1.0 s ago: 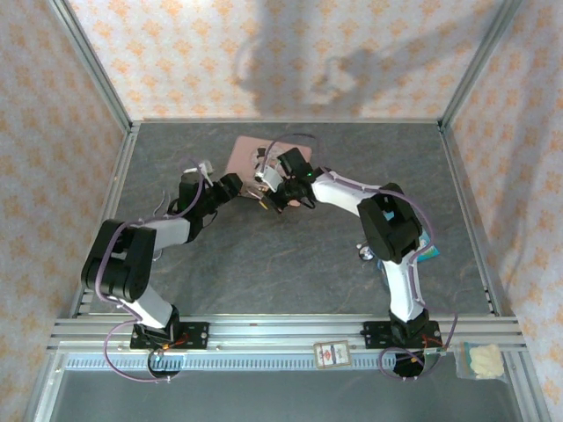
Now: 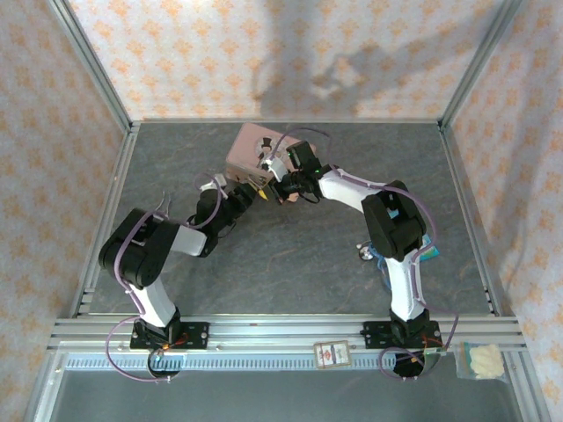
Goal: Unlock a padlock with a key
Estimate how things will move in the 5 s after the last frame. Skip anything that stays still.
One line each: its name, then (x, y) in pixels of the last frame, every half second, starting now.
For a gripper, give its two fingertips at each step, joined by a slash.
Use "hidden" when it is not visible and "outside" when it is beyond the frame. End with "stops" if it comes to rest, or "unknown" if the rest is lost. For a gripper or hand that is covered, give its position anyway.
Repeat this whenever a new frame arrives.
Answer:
brass padlock: (261, 186) (261, 186) (261, 187) (261, 193) (252, 200) (249, 209) (253, 227) (256, 244) stops
small key: hidden hidden hidden (267, 203) (261, 206) (258, 217) (259, 239) (258, 258) stops
robot's left gripper: (252, 192)/(258, 185) (256, 183)/(259, 179) (260, 180)/(260, 180) (262, 182)/(262, 182) (249, 193)/(249, 193) (244, 188)/(244, 188) (255, 223)/(255, 223) (257, 237)/(263, 235) (217, 197)/(245, 191) (158, 199)/(187, 188) (157, 204)/(187, 195)
robot's right gripper: (259, 193)/(260, 193) (259, 193)/(259, 193) (259, 193)/(260, 192) (262, 199)/(268, 192) (282, 187)/(293, 183) (311, 175)/(330, 174) (339, 185)/(370, 186) (349, 185)/(381, 188) (383, 188)/(415, 194) (380, 196)/(411, 200) (380, 191)/(411, 195)

